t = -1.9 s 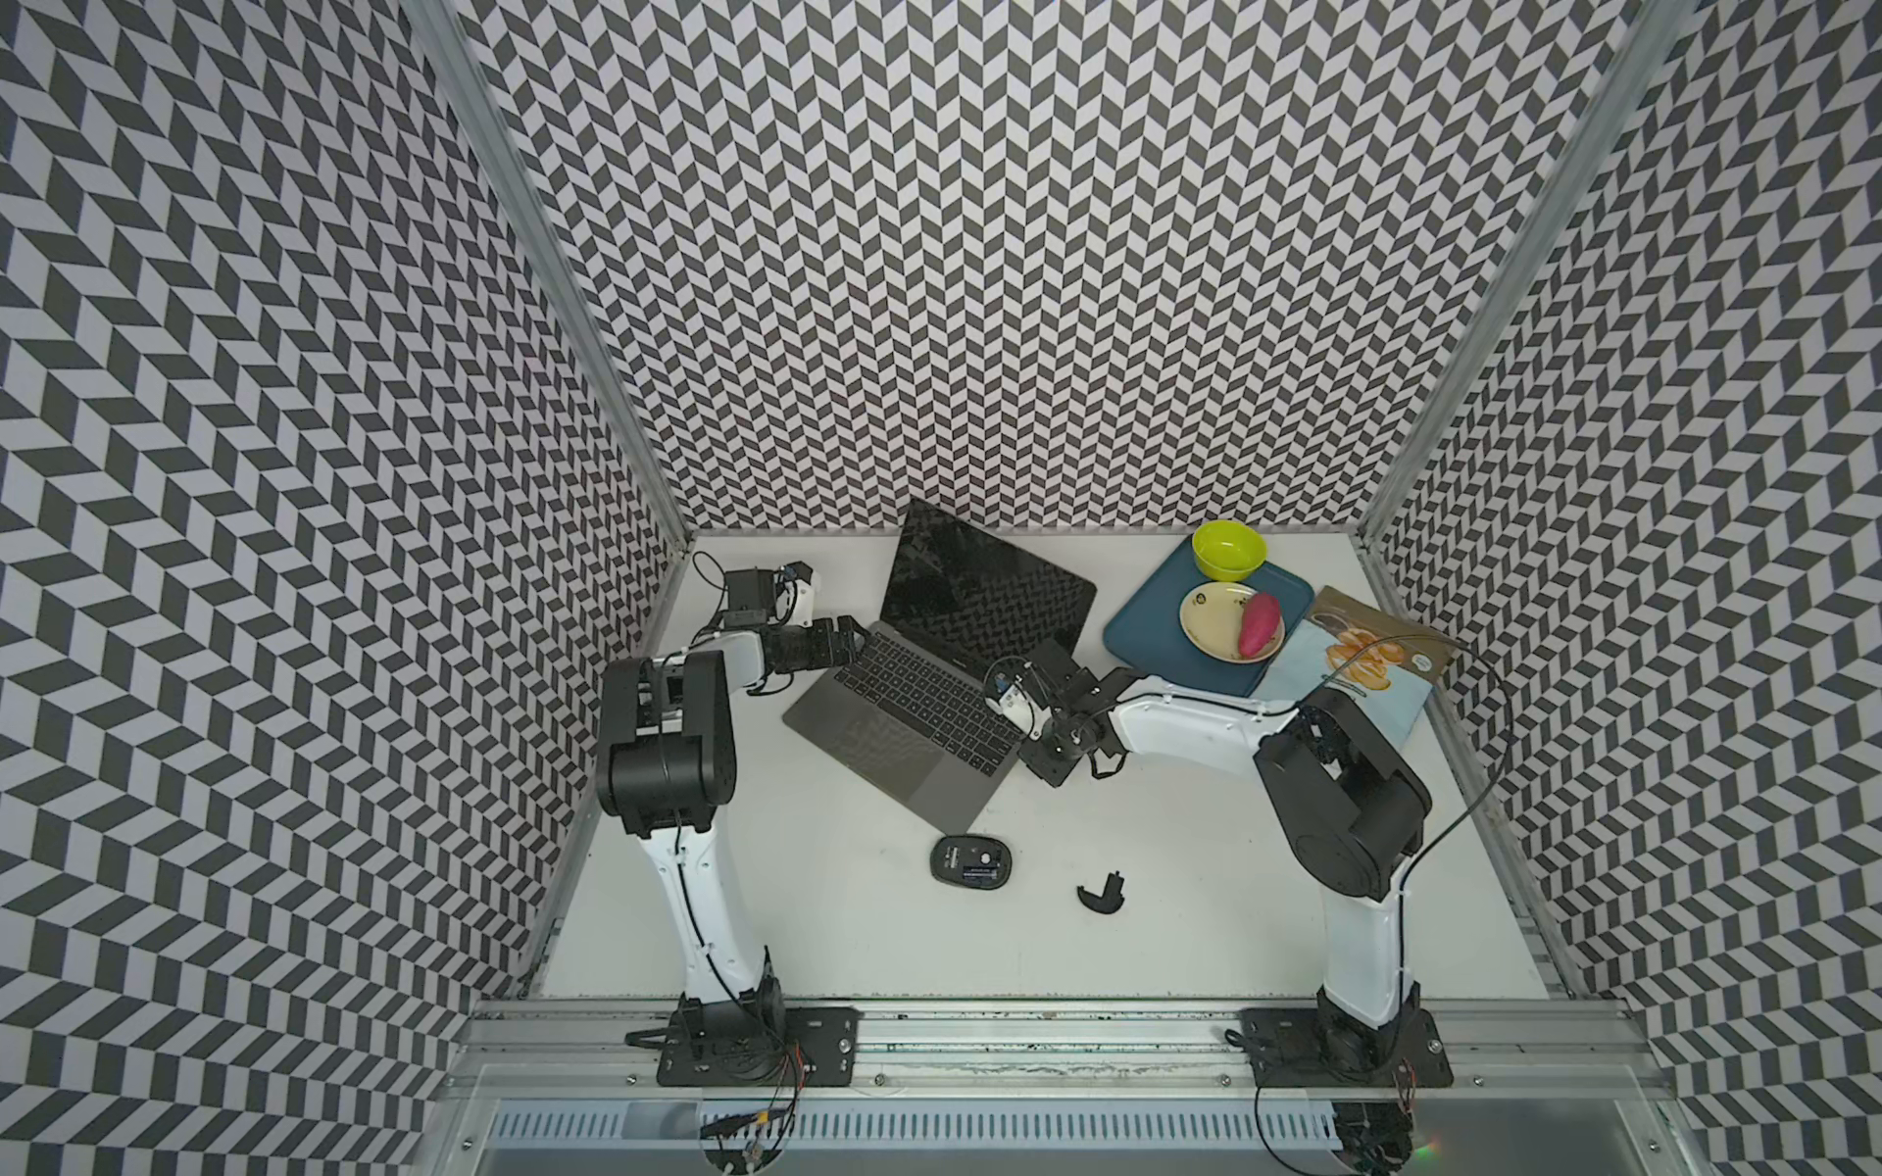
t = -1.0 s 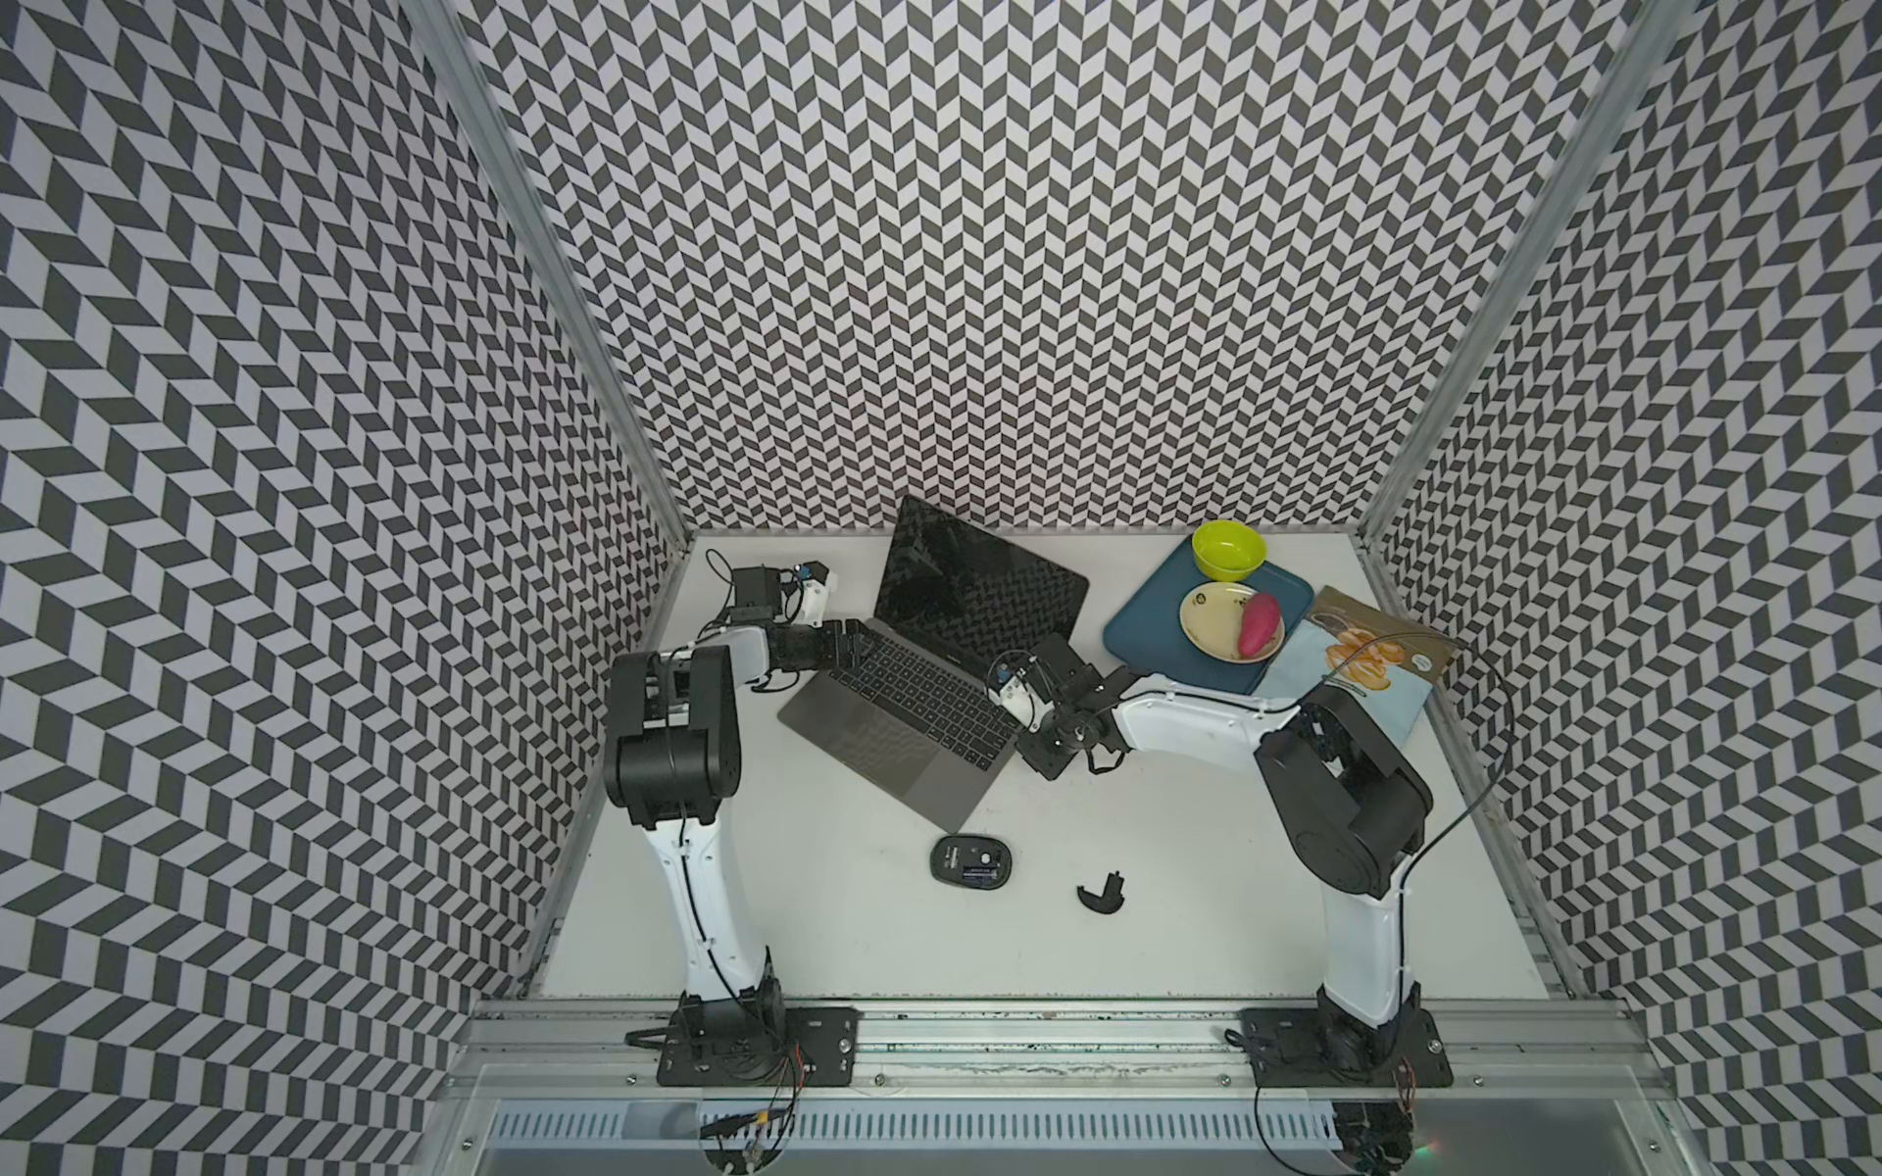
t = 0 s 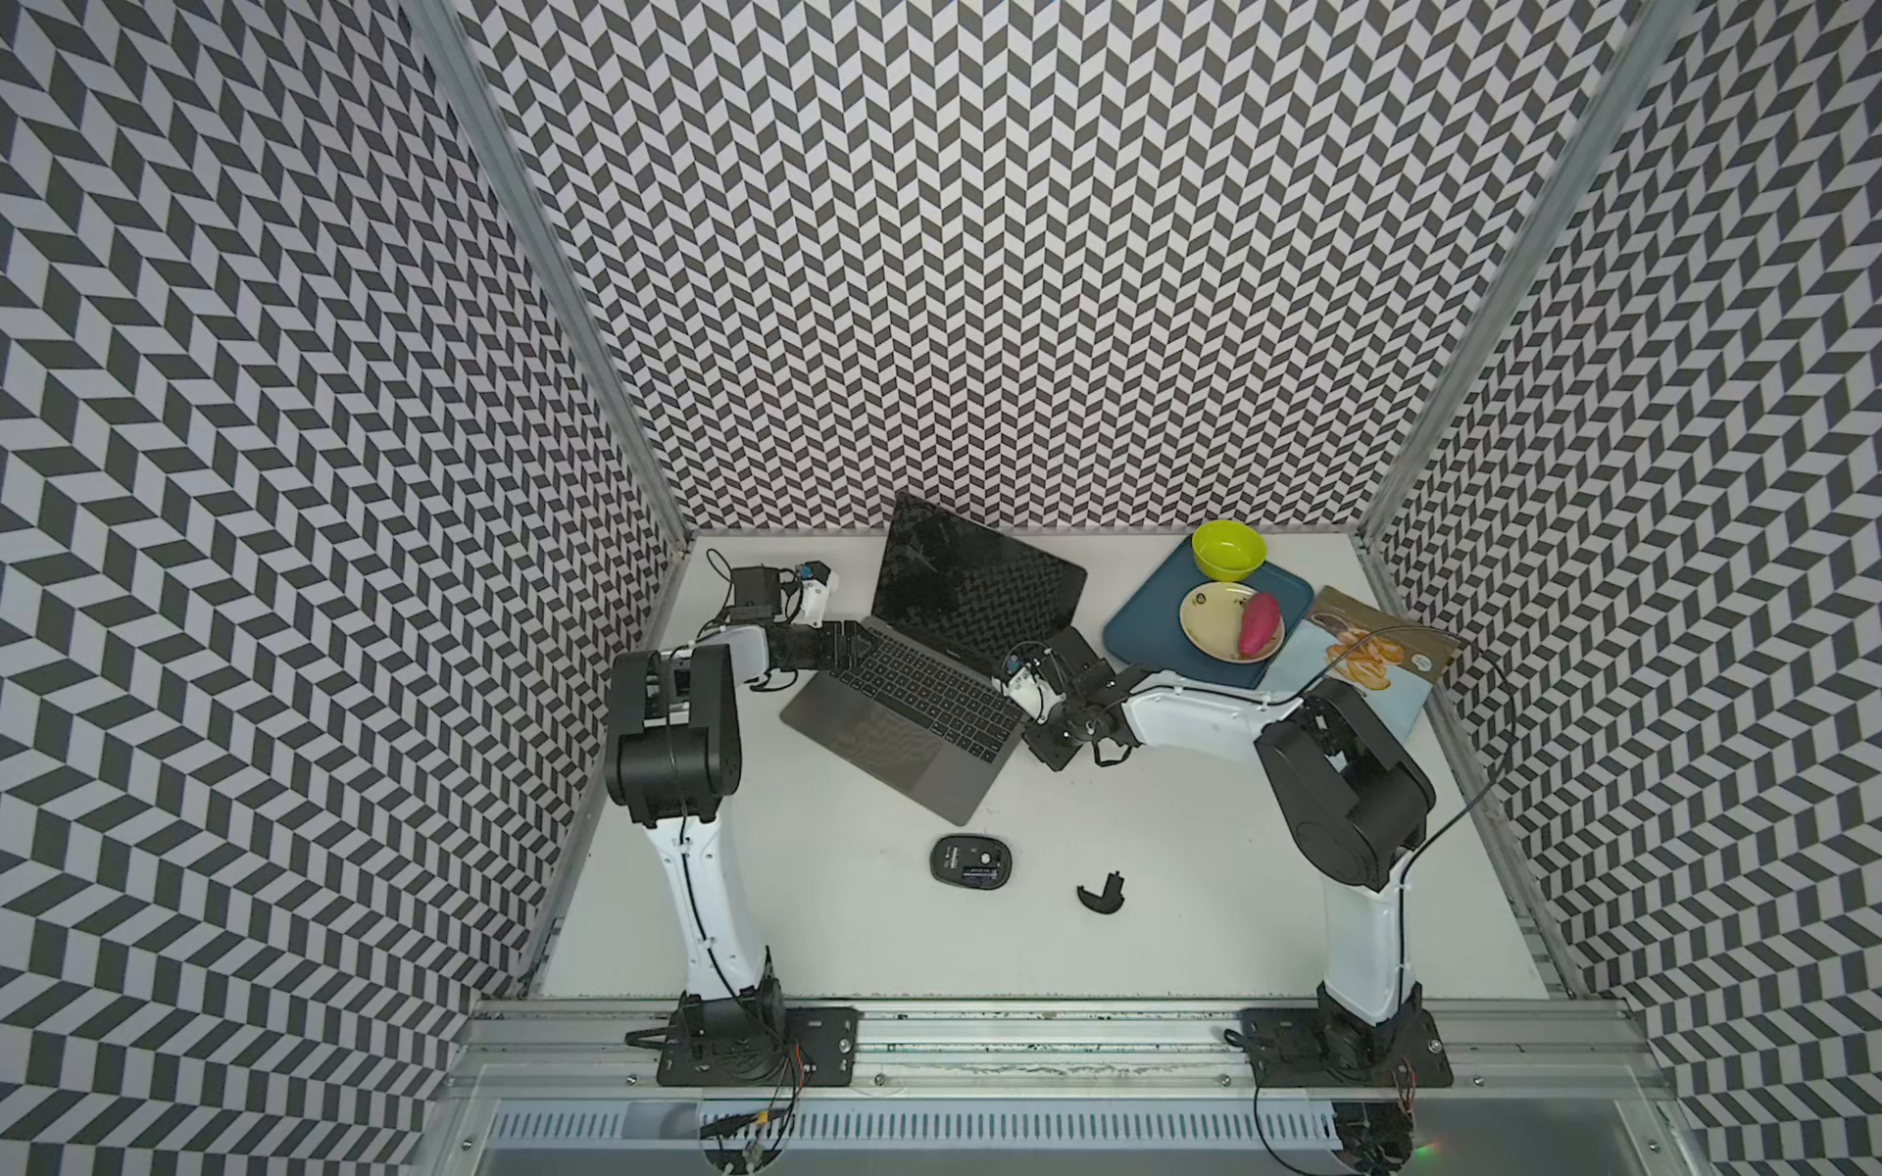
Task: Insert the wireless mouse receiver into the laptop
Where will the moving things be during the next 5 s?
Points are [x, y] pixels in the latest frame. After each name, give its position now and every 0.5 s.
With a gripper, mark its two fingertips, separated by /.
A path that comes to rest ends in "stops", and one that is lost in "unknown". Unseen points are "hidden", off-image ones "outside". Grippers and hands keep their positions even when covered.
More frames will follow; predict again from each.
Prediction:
grey open laptop: [935, 659] [941, 661] [947, 664] [976, 676] [973, 676] [967, 670] [962, 667] [951, 664] [935, 662] [916, 658] [912, 656]
robot's left gripper: [845, 644]/[880, 644] [842, 643]/[877, 644] [857, 647]/[890, 651] [886, 654]/[917, 665] [886, 654]/[916, 666] [876, 652]/[904, 666] [874, 652]/[900, 668] [862, 651]/[889, 667] [849, 654]/[877, 670] [845, 643]/[884, 656] [815, 620]/[859, 623]
robot's right gripper: [1028, 740]/[1036, 731] [1027, 729]/[1035, 721] [1040, 747]/[1047, 739] [1061, 771]/[1069, 765] [1059, 774]/[1068, 768] [1049, 763]/[1057, 757] [1048, 760]/[1055, 752] [1044, 748]/[1049, 740] [1036, 747]/[1040, 740] [1015, 734]/[1020, 727] [1014, 732]/[1018, 726]

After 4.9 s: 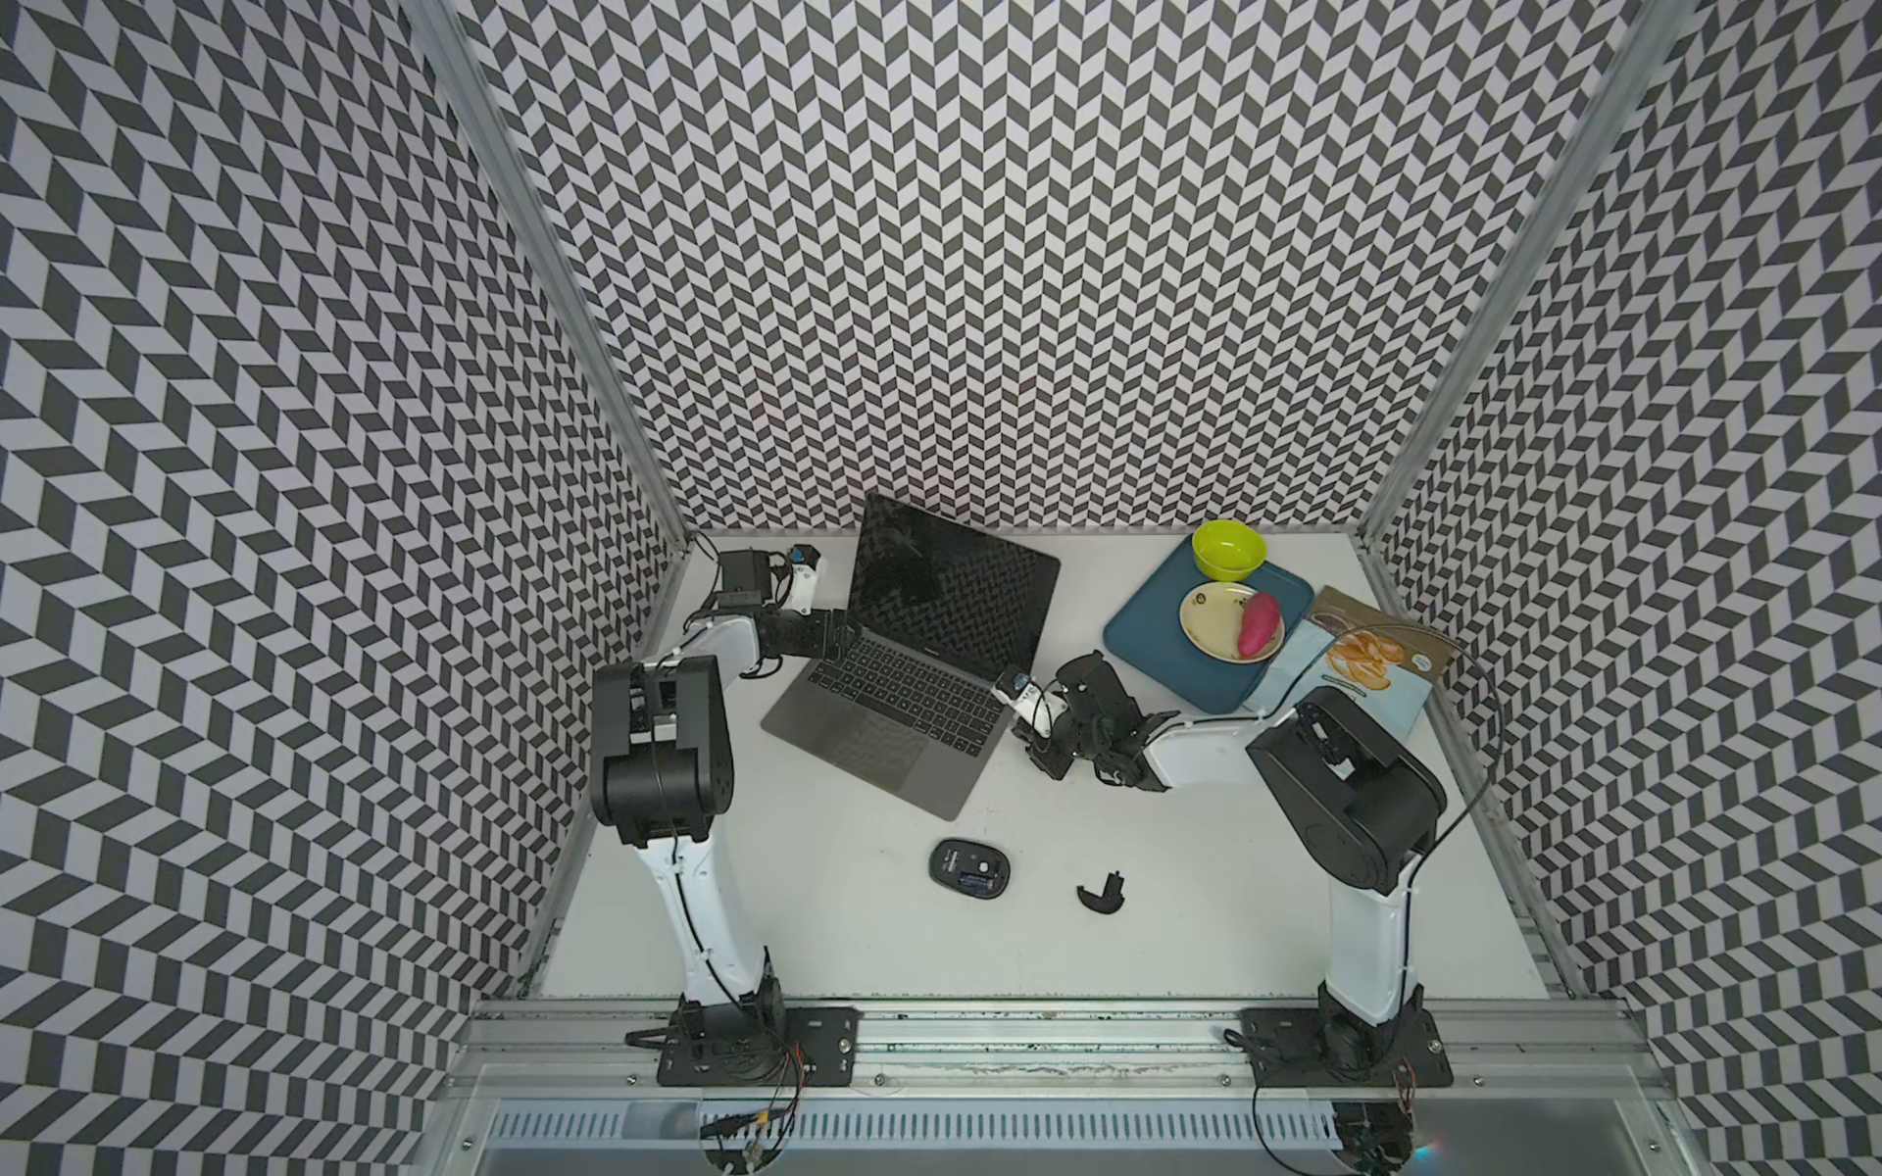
grey open laptop: [912, 656] [912, 656] [914, 656] [923, 659] [953, 679] stops
robot's left gripper: [817, 626]/[860, 631] [834, 632]/[869, 632] [841, 632]/[867, 639] [851, 636]/[876, 647] [883, 647]/[906, 661] stops
robot's right gripper: [1014, 732]/[1018, 726] [1013, 732]/[1018, 726] [1014, 731]/[1018, 724] [1020, 739]/[1025, 733] [1042, 774]/[1047, 768] [1044, 777]/[1049, 771] [1043, 774]/[1048, 768] [1038, 771]/[1063, 747] [1037, 741]/[1078, 722] [1031, 783]/[1068, 794] [1022, 772]/[1052, 781]

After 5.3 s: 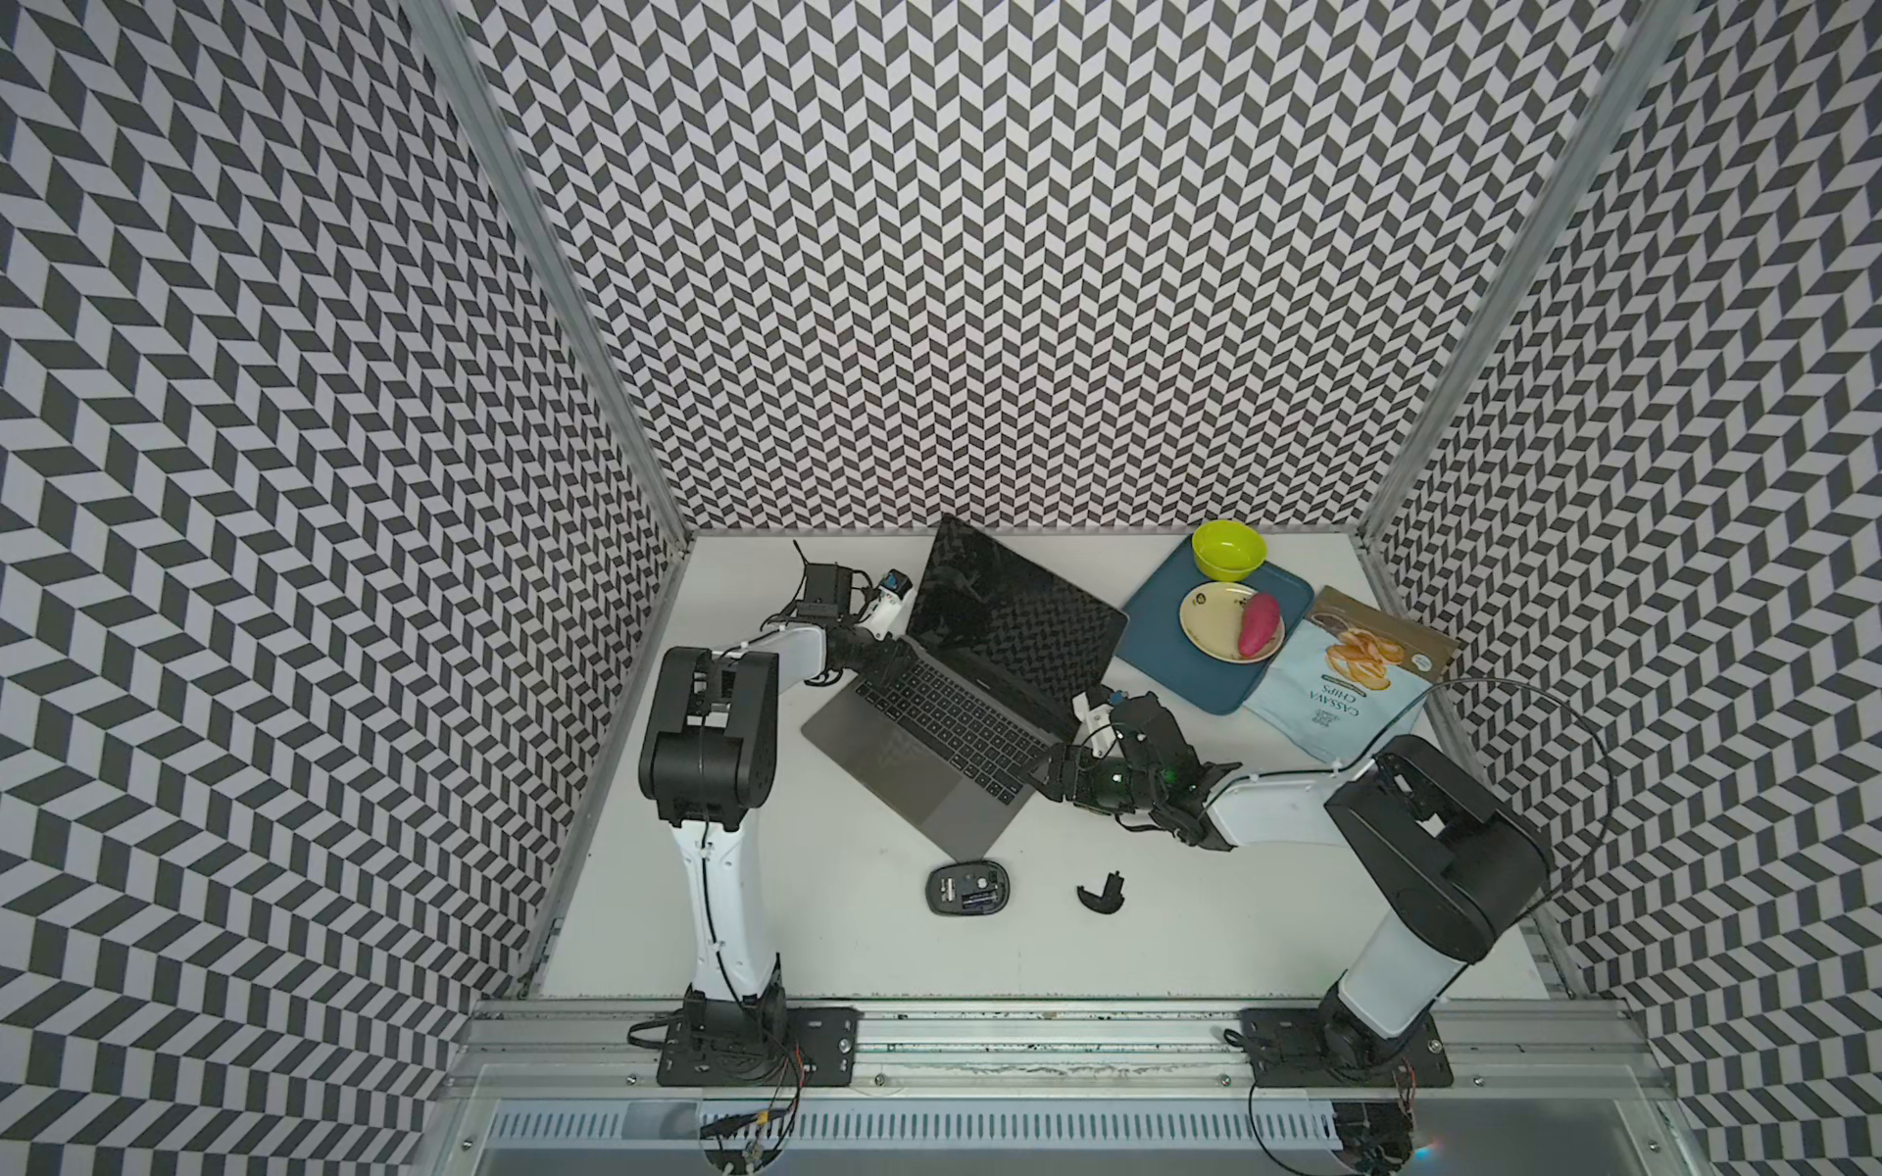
black wireless mouse: [968, 888] [968, 889] [968, 891] [968, 891] [968, 891] [968, 891] [968, 891] [969, 891] [973, 891] [978, 891] [1008, 883]
black mouse battery cover: [1103, 894] hidden hidden hidden hidden hidden hidden hidden [1097, 829] [1101, 841] [1095, 861]
robot's left gripper: [892, 649]/[918, 665] [874, 613]/[929, 628] [877, 654]/[936, 672] [871, 662]/[931, 704] [885, 674]/[943, 722] [889, 681]/[945, 731] [898, 702]/[954, 766] [951, 834]/[961, 925] [955, 851]/[956, 934] [949, 866]/[952, 920] [985, 862]/[991, 910]
robot's right gripper: [1021, 770]/[1053, 780] [1070, 784]/[1117, 786] [1089, 920]/[1124, 896] [1089, 915]/[1111, 895] [1077, 902]/[1101, 879] [1081, 895]/[1091, 885] [1081, 867]/[1084, 865] [1099, 814]/[1102, 813] [1098, 825]/[1100, 824] [1104, 839]/[1105, 839] [1099, 866]/[1100, 866]

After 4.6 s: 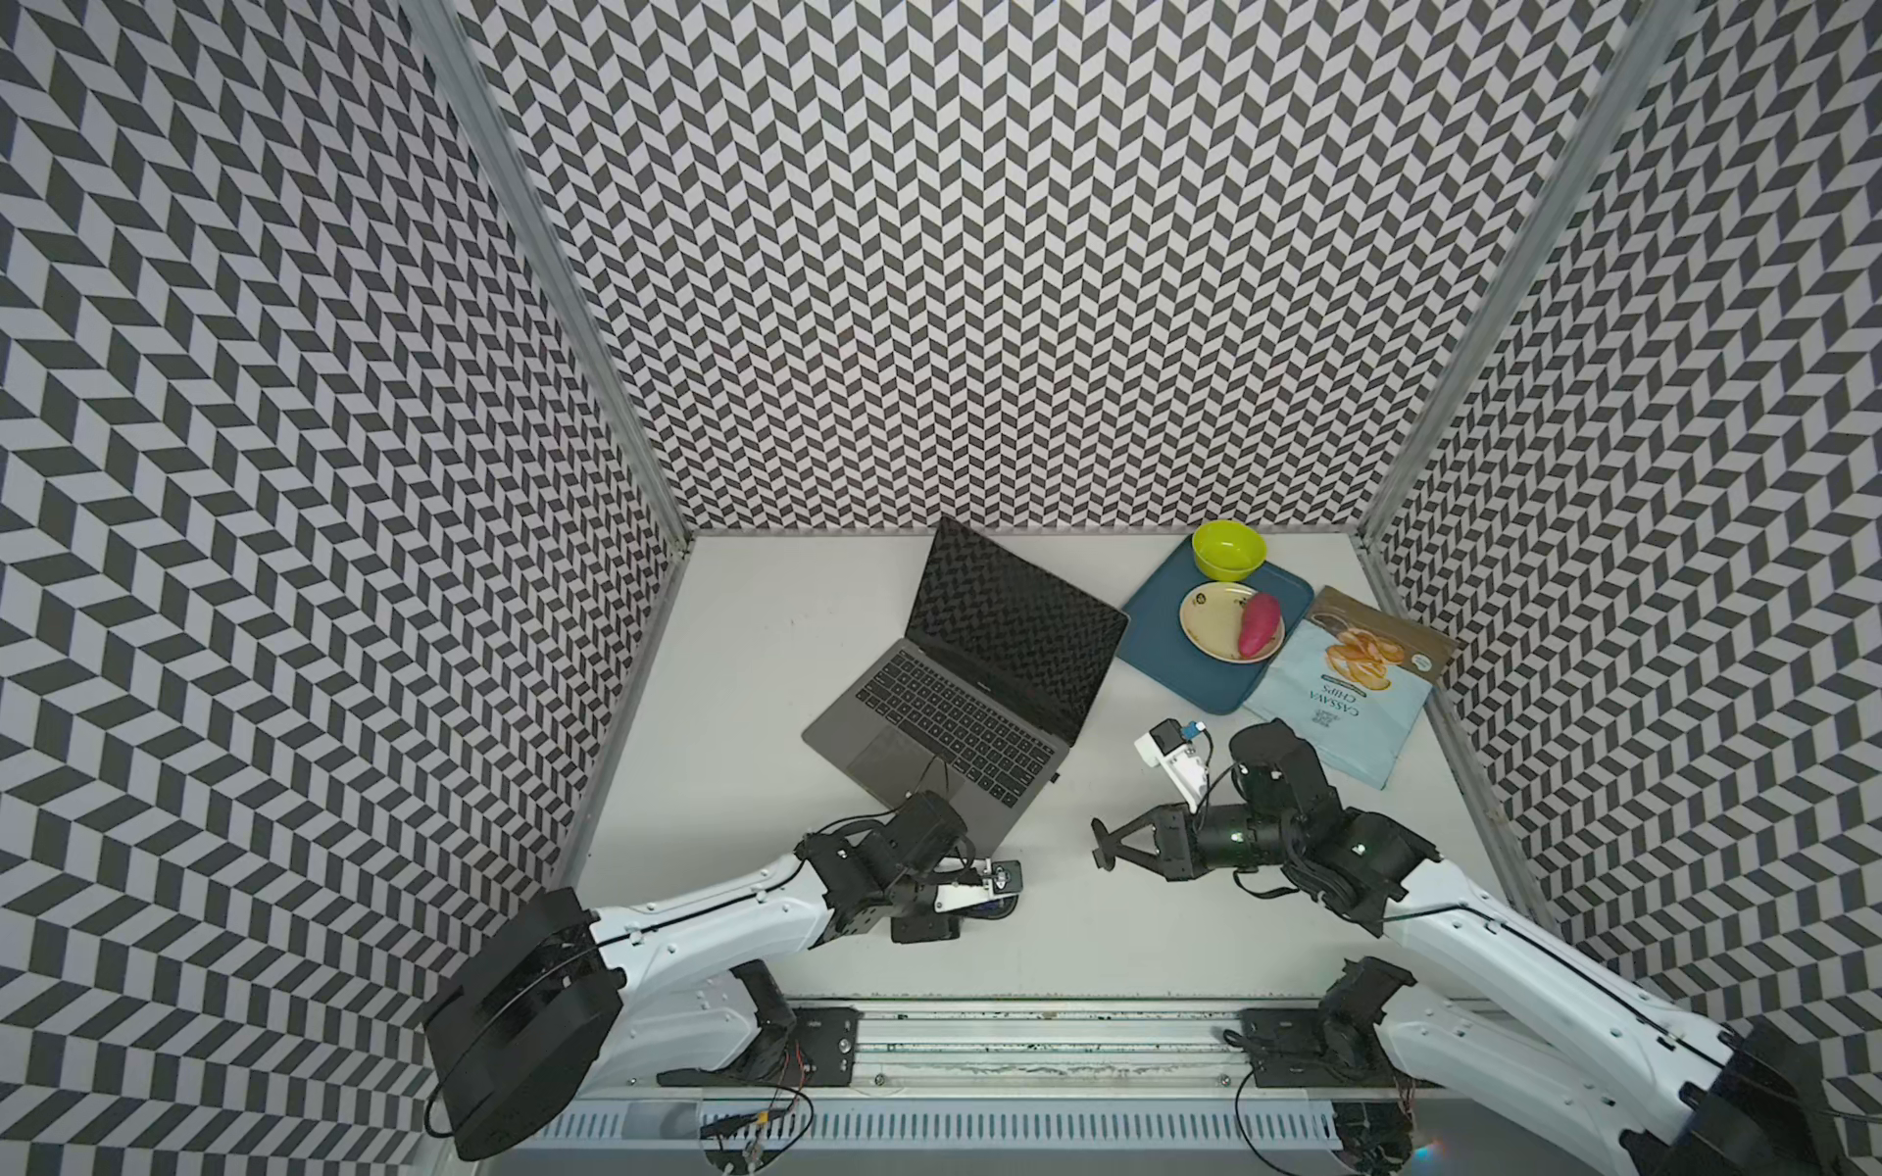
black wireless mouse: [979, 891] [1016, 881] [1033, 881] [1042, 880] stops
robot's left gripper: [954, 866]/[958, 917] [992, 859]/[999, 906] [1003, 866]/[1010, 910] [1013, 866]/[1020, 908] [1016, 852]/[1028, 924] [1029, 842]/[1043, 922] [1026, 839]/[1044, 908] [1033, 856]/[1044, 905] stops
robot's right gripper: [1105, 844]/[1107, 843] [1098, 869]/[1099, 870] [1070, 872]/[1071, 872] [1065, 871]/[1066, 871] [1067, 871]/[1069, 872] [1069, 868]/[1070, 869] [1075, 857]/[1077, 857] [1076, 863]/[1077, 863] [1078, 859]/[1080, 860] [1083, 854]/[1089, 855] [1087, 854]/[1095, 855]

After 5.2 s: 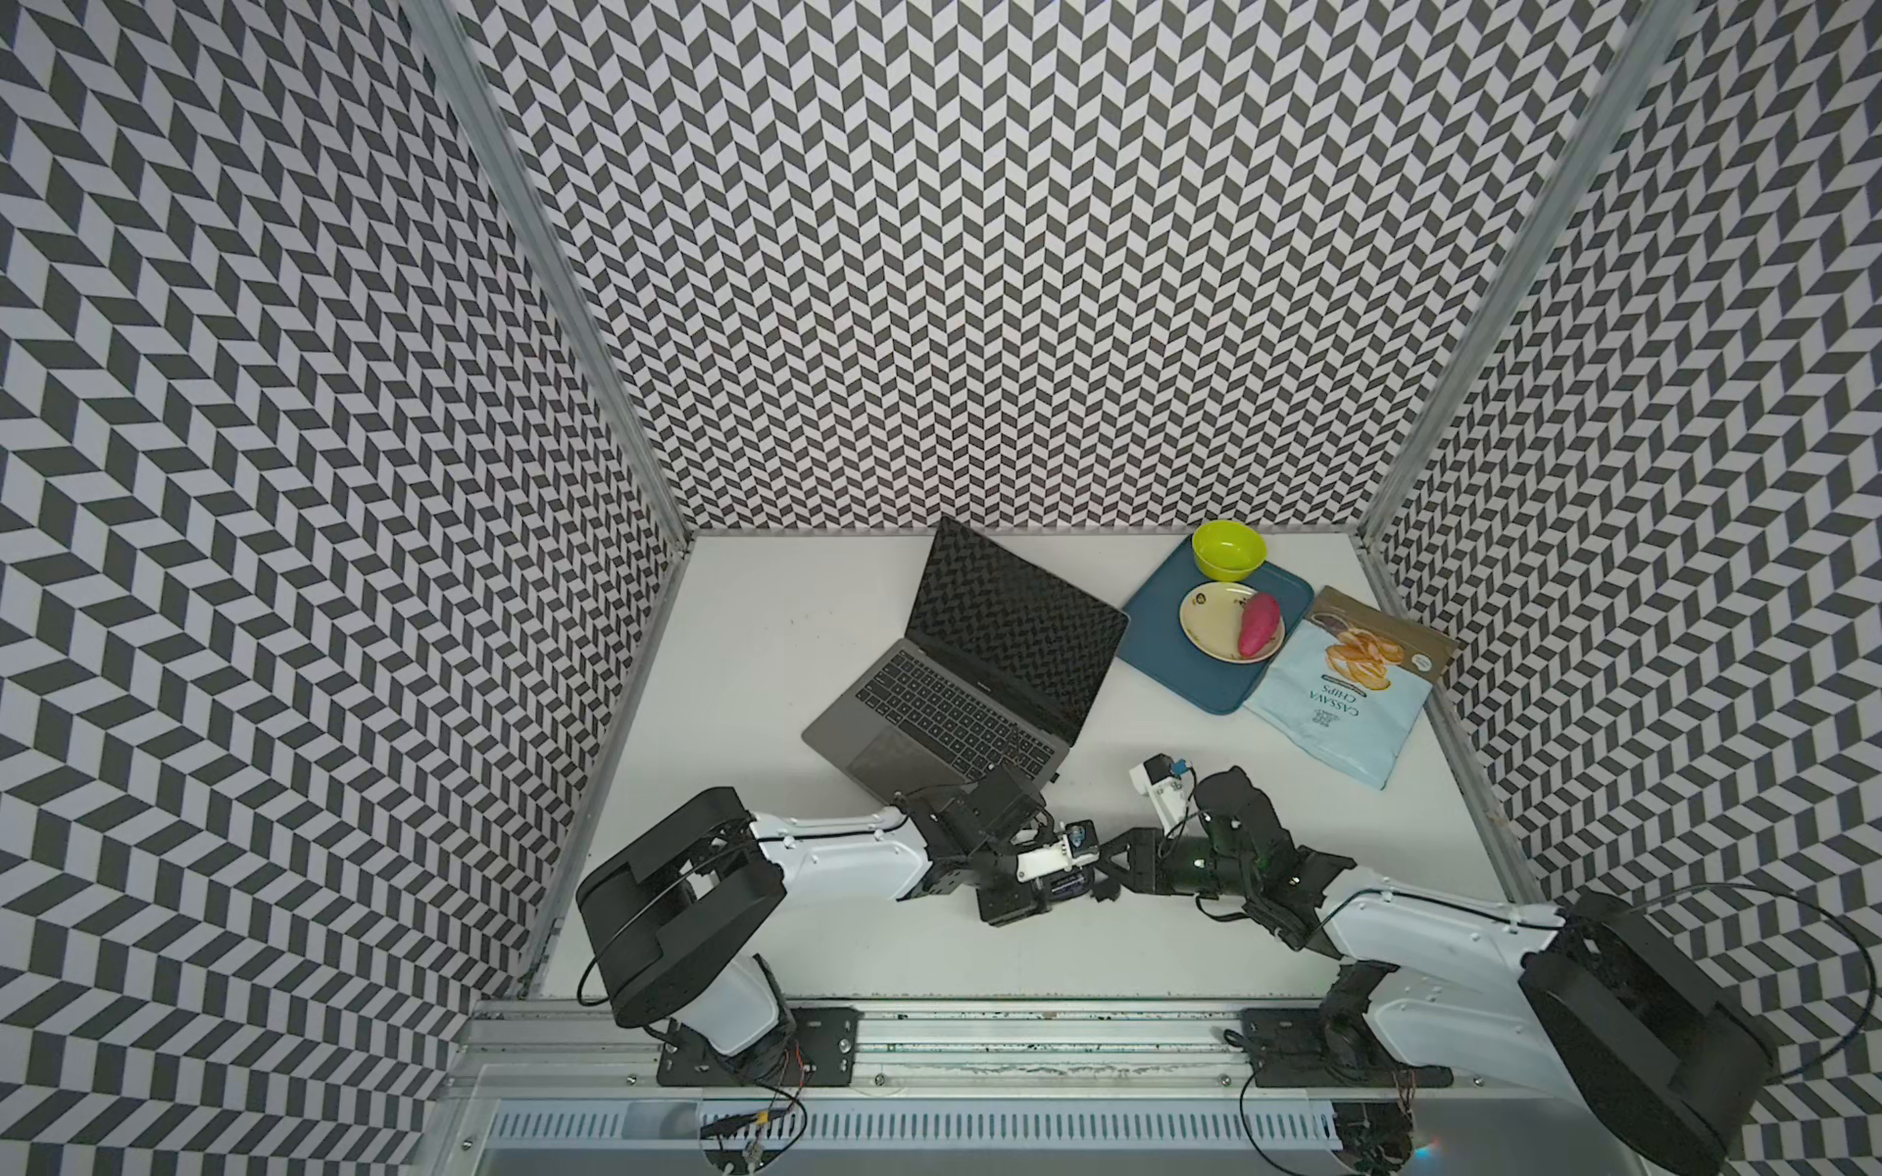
black mouse battery cover: [1106, 876] [1113, 891] [1118, 903] [1118, 906] hidden hidden hidden hidden hidden [1106, 826] [1098, 824]
robot's left gripper: [1036, 858]/[1046, 906] [1035, 855]/[1047, 903] [1032, 846]/[1044, 894] [1020, 822]/[1046, 900] [1012, 812]/[1061, 864] [1012, 857]/[1059, 883] [1037, 927]/[1072, 932] [1059, 947]/[1086, 949] [1078, 955]/[1080, 955] [1060, 843]/[1061, 844] [1059, 846]/[1060, 846]
robot's right gripper: [1088, 857]/[1098, 858] [1103, 837]/[1128, 835] [1101, 886]/[1138, 873] [1092, 883]/[1122, 868] [1098, 890]/[1123, 879] [1114, 907]/[1133, 900] [1107, 913]/[1121, 908] [1087, 931]/[1101, 928] [1083, 937]/[1100, 933] [1103, 802]/[1137, 796] [1088, 846]/[1086, 836]

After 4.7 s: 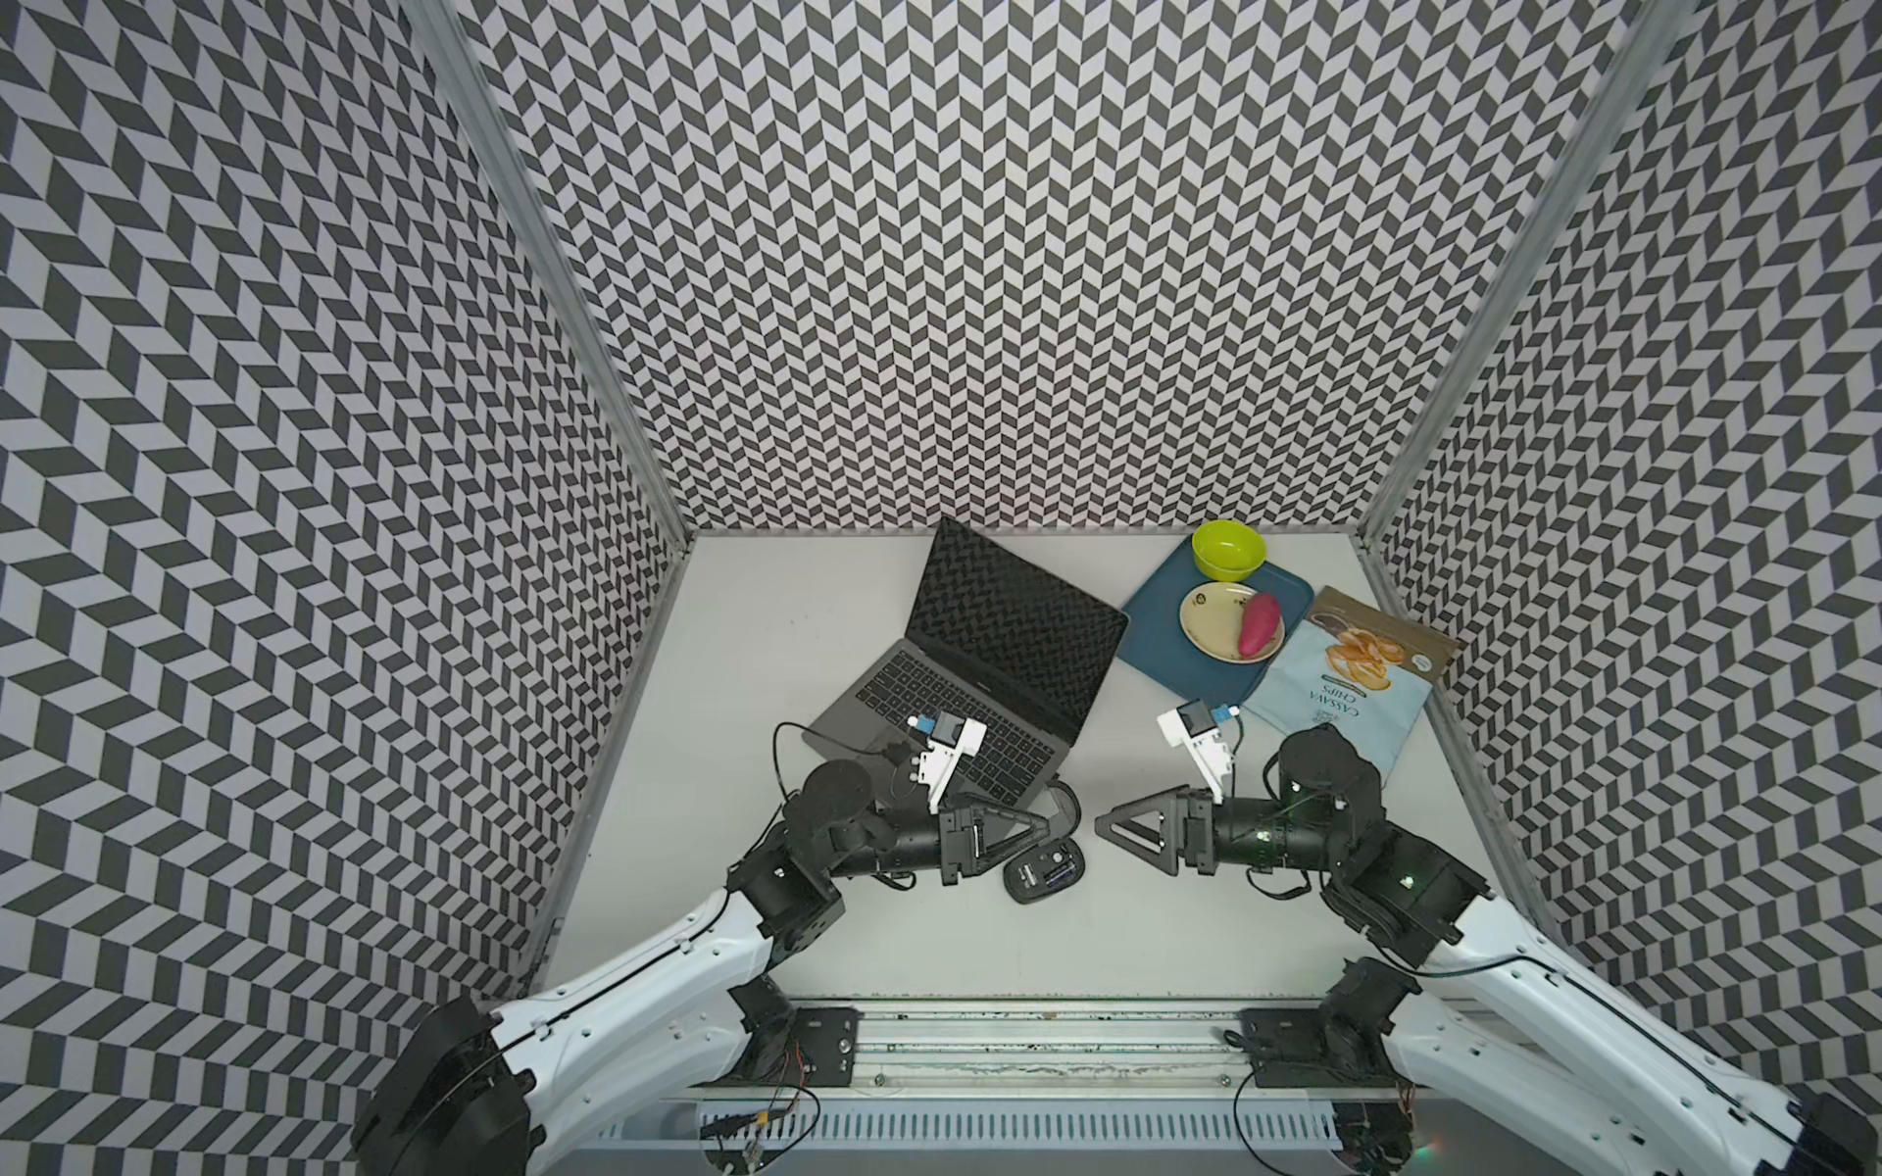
robot's left gripper: [1047, 826]/[1047, 827] [1064, 849]/[1064, 849] [1035, 787]/[1071, 833] [1016, 830]/[1049, 909] [1024, 832]/[1051, 911] [1029, 846]/[1046, 898] stops
robot's right gripper: [1096, 825]/[1112, 816] [1081, 849]/[1078, 843] [1093, 814]/[1094, 814] [1106, 836]/[1108, 836] [1090, 849]/[1092, 848] [1078, 855]/[1080, 855] stops

